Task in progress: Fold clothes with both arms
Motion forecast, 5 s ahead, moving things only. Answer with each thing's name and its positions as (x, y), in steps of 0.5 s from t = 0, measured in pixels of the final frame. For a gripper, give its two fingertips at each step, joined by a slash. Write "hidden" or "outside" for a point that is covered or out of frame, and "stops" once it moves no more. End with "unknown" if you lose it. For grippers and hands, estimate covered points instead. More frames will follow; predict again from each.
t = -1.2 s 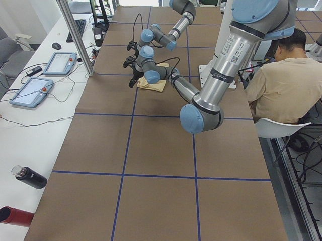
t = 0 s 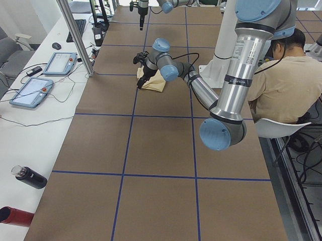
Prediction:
robot's left gripper: (139, 88)/(147, 81) (131, 104)/(143, 97) (127, 147)/(138, 136) (135, 167)/(143, 152) (146, 173)/(151, 156) (147, 171)/(152, 154) (147, 175)/(152, 158) (152, 187)/(156, 169) stops
robot's right gripper: (141, 31)/(142, 25) (154, 9)/(152, 3) (167, 3)/outside (169, 3)/outside stops

